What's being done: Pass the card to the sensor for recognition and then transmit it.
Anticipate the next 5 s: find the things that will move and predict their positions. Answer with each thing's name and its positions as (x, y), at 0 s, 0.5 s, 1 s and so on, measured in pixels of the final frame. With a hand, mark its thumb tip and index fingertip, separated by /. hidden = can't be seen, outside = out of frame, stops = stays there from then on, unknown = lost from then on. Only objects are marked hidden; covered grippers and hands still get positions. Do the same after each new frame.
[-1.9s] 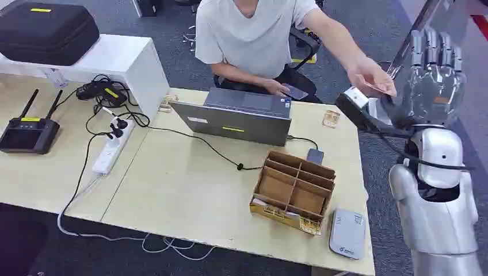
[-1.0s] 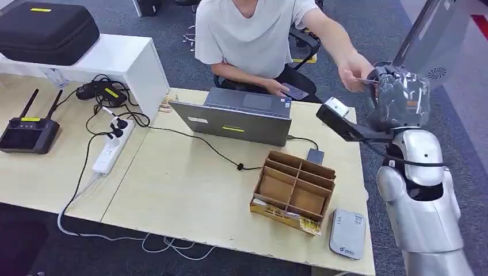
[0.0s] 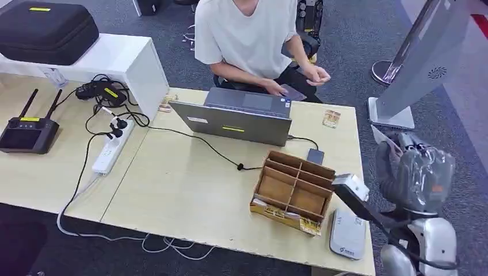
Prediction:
white ID card: (386, 140) (396, 166) (387, 207) (365, 224) (355, 226) (352, 221) (384, 112) hidden hidden hidden (302, 115)
dark smartphone: (292, 92) (289, 92) (285, 92) stops
right robot hand: (383, 143)/(393, 137) (394, 170)/(402, 164) (384, 210)/(392, 206) (361, 226)/(366, 220) (352, 228)/(357, 221) (350, 223)/(355, 217) (384, 117)/(393, 111) (359, 59)/(366, 43) (340, 67)/(346, 35) (320, 75)/(326, 27) (311, 88)/(316, 32)
human hand (as seen in image) on the left: (287, 91)/(284, 97) (284, 91)/(279, 96) (279, 91)/(274, 95) stops
human hand (as seen in image) on the right: (317, 79)/(329, 79) (280, 84)/(284, 87) (282, 85)/(286, 89) (283, 86)/(289, 90) (285, 86)/(292, 93) (337, 82)/(334, 91) (350, 109)/(339, 117) (352, 79)/(363, 71) (330, 91)/(339, 89) (309, 104)/(316, 107) (299, 104)/(305, 110)

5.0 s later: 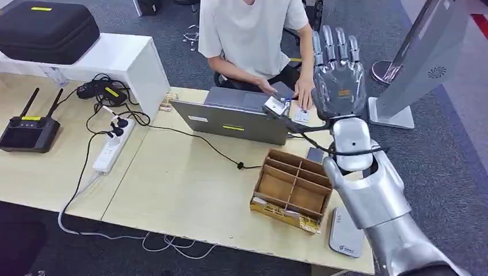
right robot hand: (311, 88)/(316, 32) (343, 185)/(372, 147) (335, 226)/(358, 187) (305, 242)/(318, 198) (286, 252)/(292, 205) (286, 251)/(292, 207) (292, 251)/(299, 209) (300, 249)/(309, 210) (310, 245)/(321, 206) (317, 236)/(334, 198) (311, 238)/(328, 199)
human hand (as seen in image) on the right: (299, 104)/(305, 110) (303, 102)/(308, 108) (235, 54)/(228, 62) (229, 55)/(222, 63) (225, 56)/(218, 64) stops

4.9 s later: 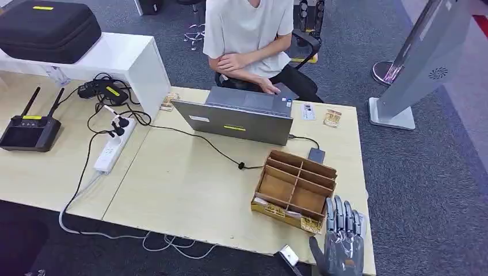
yellow patterned card: (310, 225) (310, 225) (310, 225) (310, 225) (310, 225) (310, 225) hidden (324, 213) (343, 162) (368, 92) (360, 84)
right robot hand: (312, 237)/(329, 198) (309, 240)/(325, 201) (303, 241)/(319, 201) (296, 241)/(311, 200) (295, 240)/(310, 201) (303, 234)/(309, 212) (308, 228)/(308, 220) (316, 221)/(315, 212) (340, 168)/(344, 156) (366, 101)/(376, 85) (364, 87)/(373, 70)
human hand (as seen in image) on the right: (223, 56)/(217, 65) (223, 56)/(217, 65) (223, 56)/(217, 65) (223, 56)/(217, 65) (223, 56)/(217, 65) (223, 56)/(217, 65) (223, 56)/(217, 65) (243, 52)/(237, 58) (284, 69)/(296, 67) (324, 95)/(360, 84) (337, 93)/(360, 81)

